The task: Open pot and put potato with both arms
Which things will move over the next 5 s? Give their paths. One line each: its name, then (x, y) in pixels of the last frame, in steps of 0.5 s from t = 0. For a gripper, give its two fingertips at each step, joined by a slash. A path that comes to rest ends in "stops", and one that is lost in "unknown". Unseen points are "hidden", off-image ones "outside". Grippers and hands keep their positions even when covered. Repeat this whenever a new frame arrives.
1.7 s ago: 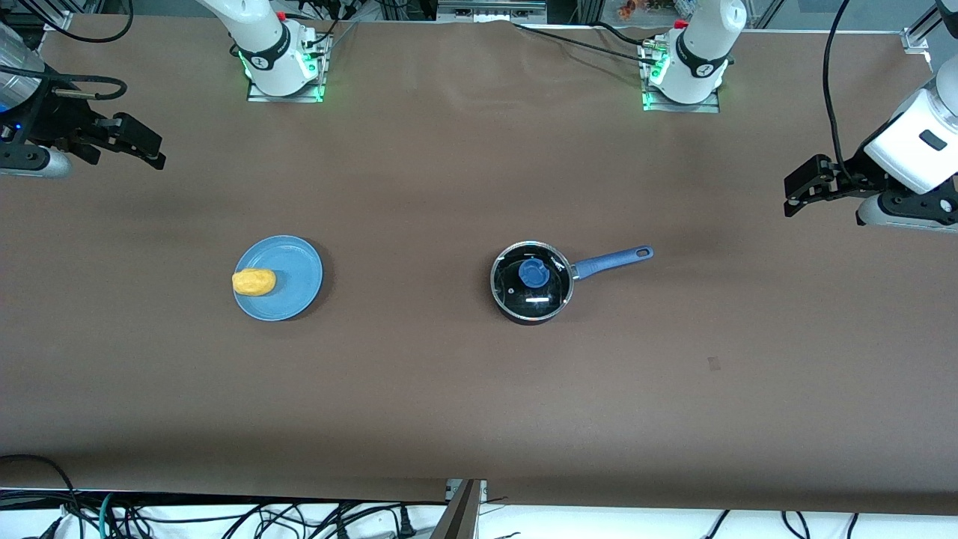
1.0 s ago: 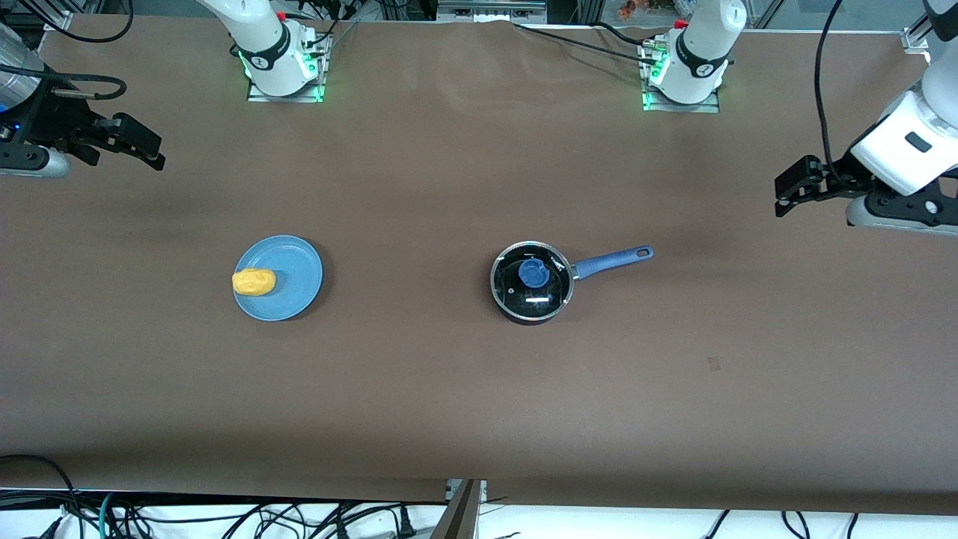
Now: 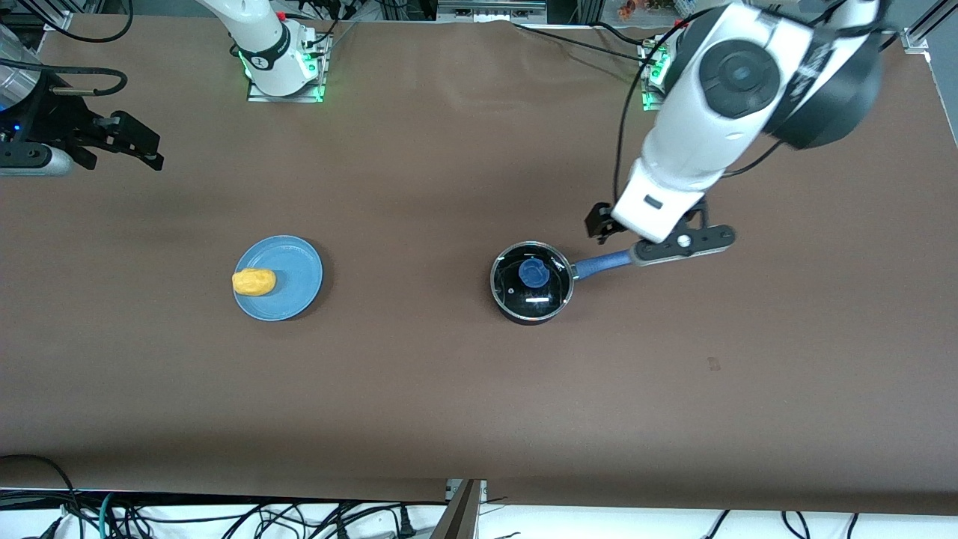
glass lid with blue knob: (531, 280) (531, 280) (531, 280) (531, 280) (531, 280) (532, 280) (533, 278) (533, 277) (538, 281) (544, 285) (567, 286)
robot's left gripper: (599, 238)/(652, 228) (546, 269)/(592, 254) (527, 299)/(567, 281) (517, 294)/(556, 277) (514, 284)/(553, 269) (515, 279)/(554, 266) (518, 277)/(552, 266) (524, 274)/(551, 266) (529, 272)/(549, 266) (533, 276)/(551, 270) (556, 286)/(576, 279)
robot's right gripper: (96, 164)/(157, 165) (94, 164)/(155, 165) (94, 164)/(155, 165) (92, 164)/(153, 165) (91, 164)/(152, 165) (99, 172)/(160, 174) (99, 173)/(159, 174) (99, 172)/(159, 174) (99, 172)/(159, 174) (100, 180)/(159, 183) (124, 210)/(180, 214)

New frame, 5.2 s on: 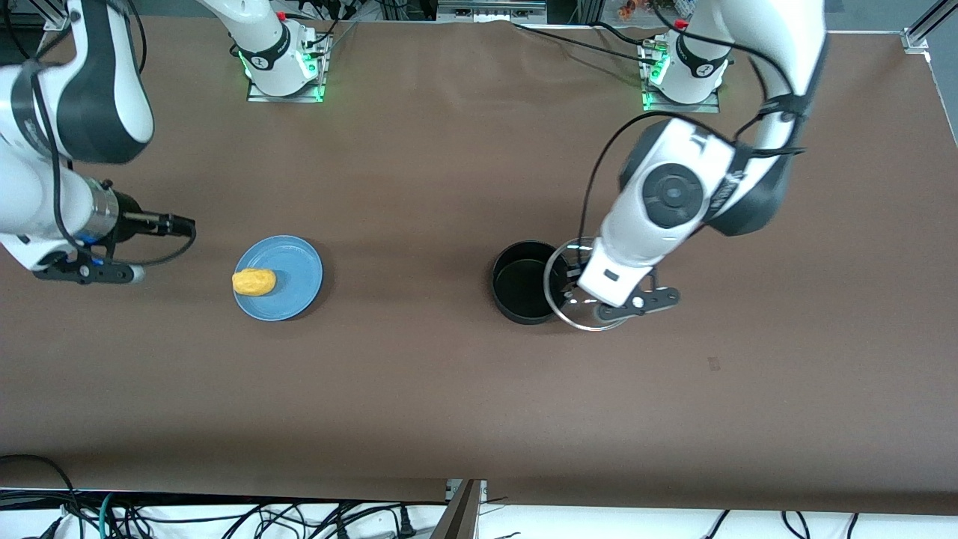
glass lid with blue knob: (588, 284) (667, 273) (716, 271) (725, 265) (736, 266) (738, 264) (731, 265) (719, 268) stops
yellow potato: (253, 281) (253, 281) (253, 281) (253, 281) (255, 281) (261, 281) (298, 284) (404, 277) (499, 265) (527, 271) (520, 295)
robot's left gripper: (581, 282)/(603, 276) (662, 268)/(686, 267) (720, 264)/(744, 264) (718, 258)/(741, 258) (740, 257)/(762, 258) (730, 256)/(751, 257) (731, 253)/(751, 254) (717, 258)/(735, 259) (715, 261)/(739, 262) (717, 261)/(757, 264) (730, 253)/(774, 257)
robot's right gripper: (134, 226)/(188, 230) (179, 269)/(219, 283) (217, 276)/(251, 298) (232, 277)/(262, 300) (244, 273)/(270, 295) (250, 273)/(274, 295) (277, 275)/(297, 302) (399, 266)/(413, 300) (503, 249)/(514, 281) (518, 257)/(532, 286) (495, 269)/(515, 299)

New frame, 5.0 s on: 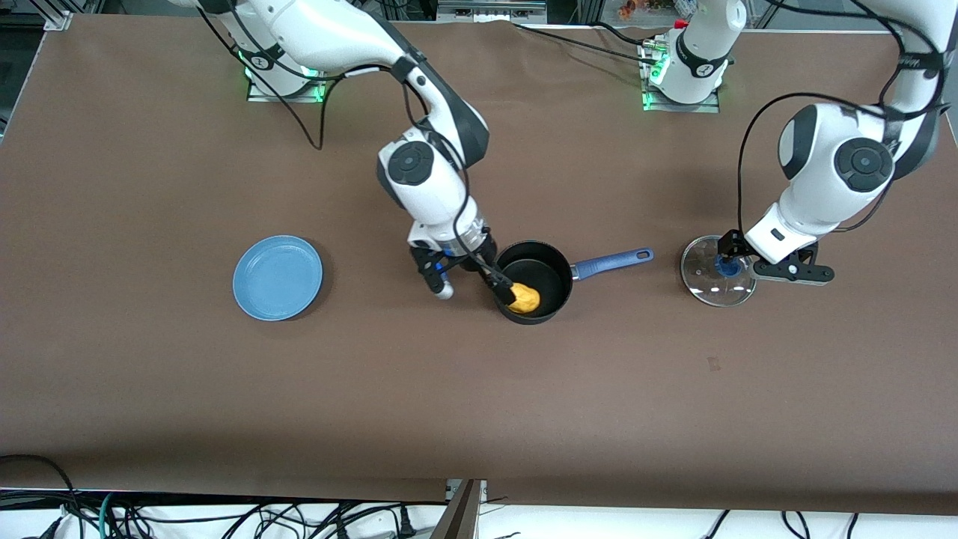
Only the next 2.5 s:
robot's left gripper: (731, 252)/(775, 256) (768, 218)/(826, 220) (800, 200)/(868, 200) (825, 187)/(897, 186) (825, 199)/(896, 197) (821, 209)/(890, 210)
robot's right gripper: (490, 271)/(511, 301) (400, 261)/(434, 288) (266, 209)/(311, 225) (132, 168)/(183, 169) (87, 166)/(144, 166) (68, 165)/(131, 167)

